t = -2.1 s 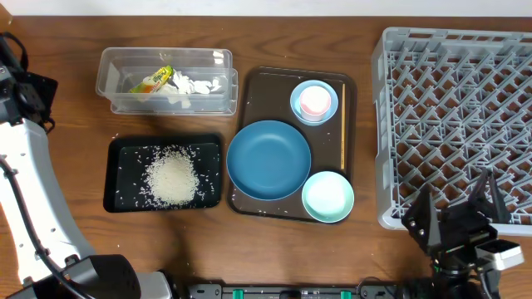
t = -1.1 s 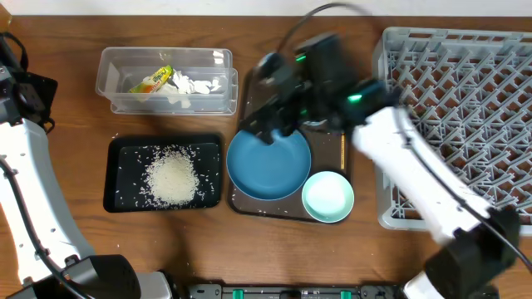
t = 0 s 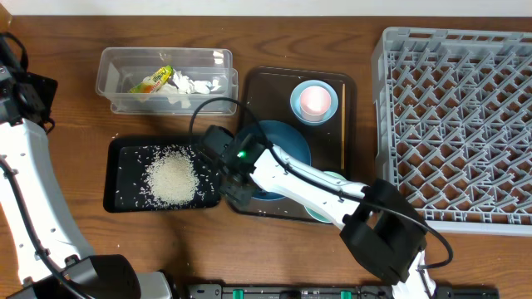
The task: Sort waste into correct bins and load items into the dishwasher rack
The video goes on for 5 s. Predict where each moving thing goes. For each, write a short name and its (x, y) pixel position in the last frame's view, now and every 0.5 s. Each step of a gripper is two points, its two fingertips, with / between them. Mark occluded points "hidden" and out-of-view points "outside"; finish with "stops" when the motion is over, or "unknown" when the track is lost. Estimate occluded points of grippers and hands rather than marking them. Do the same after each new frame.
dark blue plate: (269, 160) (270, 160) (271, 160) (332, 120) (392, 79) (444, 48) (457, 57) (458, 69) (476, 74) (478, 88) (475, 105)
robot's right gripper: (235, 196)/(250, 174) (239, 202)/(250, 185) (247, 194)/(247, 194) (236, 176)/(236, 176) (309, 75)/(309, 75) (445, 43)/(445, 43) (455, 60)/(455, 60) (462, 69)/(462, 69) (464, 83)/(469, 90) (496, 94)/(506, 105) (453, 70)/(472, 82)

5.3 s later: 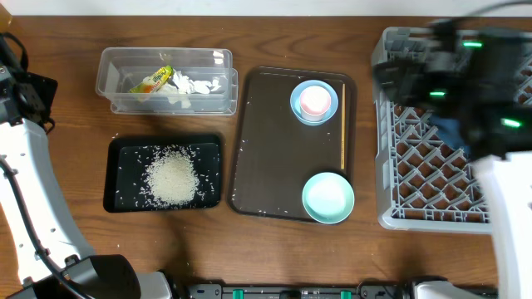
mint green bowl: (327, 197) (327, 197) (327, 197) (327, 193) (332, 174) (398, 108) (475, 119) (460, 144) (452, 152) (455, 152) (466, 155)
robot's right gripper: (359, 74)/(381, 76) (285, 180)/(306, 173) (283, 209)/(307, 198) (294, 205)/(305, 200) (300, 184)/(300, 184) (394, 98)/(394, 98) (462, 112)/(462, 112) (456, 139)/(456, 139) (444, 150)/(444, 150) (450, 152)/(450, 153) (454, 158)/(455, 158)

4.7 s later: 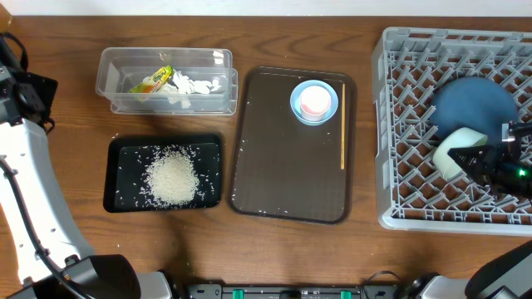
mint green bowl: (460, 153) (472, 158) (474, 186) (470, 190) stops
pink cup: (315, 101) (315, 101) (315, 101) (315, 101) (315, 101) (315, 101) (315, 101) (316, 96) (359, 61) (441, 34) (487, 47)
robot's right gripper: (450, 153)/(450, 154) (464, 166)/(465, 166) (469, 178)/(473, 185) (437, 136)/(450, 145) (340, 69)/(368, 71) (283, 74)/(306, 72) (285, 99)/(306, 98) (298, 104)/(298, 103) (353, 39)/(353, 39) (454, 30)/(454, 30) (505, 48)/(505, 48)

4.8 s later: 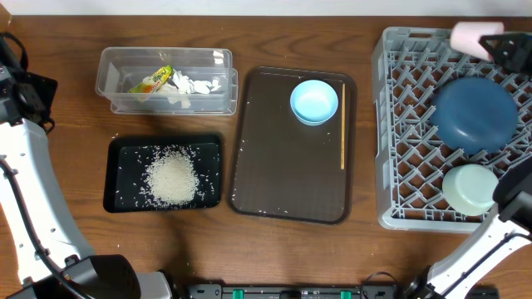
pink cup: (476, 40) (504, 56) (518, 64) (526, 62) (506, 57) (508, 61) (513, 67) (530, 72) (527, 96) stops
robot's right gripper: (483, 39)/(483, 39) (519, 59)/(519, 59) outside outside (510, 53)/(510, 53) (515, 63)/(515, 63) (517, 75)/(517, 75) (530, 93)/(530, 94) outside (519, 46)/(521, 47) (336, 32)/(364, 33)

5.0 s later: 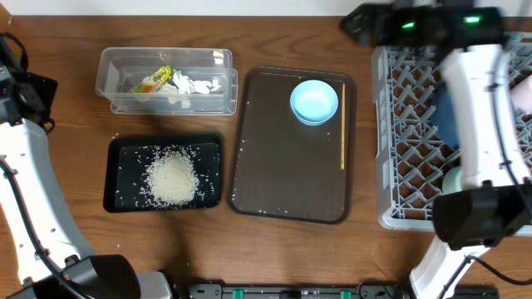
wooden chopstick: (343, 126) (343, 126) (343, 126) (343, 126) (343, 126) (343, 126) (356, 116) (411, 77) (405, 87) (395, 105) (394, 105)
robot's right gripper: (336, 32)/(364, 33) (318, 93)/(340, 91) (321, 132)/(341, 131) (327, 131)/(346, 130) (328, 139)/(344, 138) (338, 137)/(340, 137) (355, 120)/(355, 120) (419, 86)/(419, 86) (400, 102)/(405, 103) (390, 93)/(403, 95) (334, 69)/(362, 67)

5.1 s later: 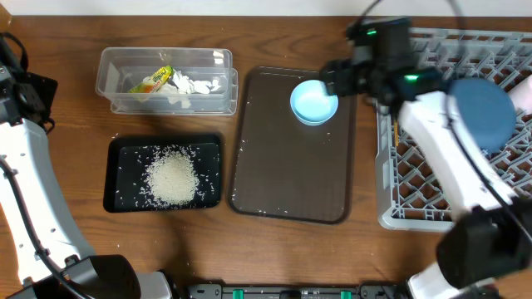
light blue bowl: (314, 102) (314, 102) (314, 103) (314, 105) (314, 105) hidden (331, 105) (417, 62) (431, 46) (424, 43) (426, 48)
robot's right gripper: (317, 75)/(347, 72) (270, 120)/(302, 105) (284, 118)/(302, 110) (294, 113)/(295, 112) (303, 85)/(315, 81) (285, 127)/(294, 123) (292, 111)/(292, 111) (409, 60)/(409, 60) (424, 38)/(424, 38) (415, 39)/(415, 39) (427, 42)/(427, 42)

